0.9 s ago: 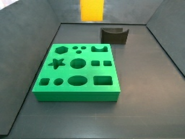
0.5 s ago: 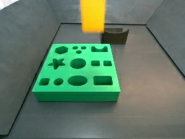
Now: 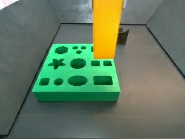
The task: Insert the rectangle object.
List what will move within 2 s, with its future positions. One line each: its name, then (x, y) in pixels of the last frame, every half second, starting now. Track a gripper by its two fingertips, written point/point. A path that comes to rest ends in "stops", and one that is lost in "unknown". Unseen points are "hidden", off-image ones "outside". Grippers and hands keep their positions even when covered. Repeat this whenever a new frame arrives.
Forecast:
orange rectangular block: (106, 23) (108, 35) (107, 44) (106, 53) (106, 59)
robot gripper: (92, 10)/(123, 10) (95, 28)/(125, 29) (95, 37)/(123, 38) (94, 46)/(122, 47) (94, 53)/(121, 54)

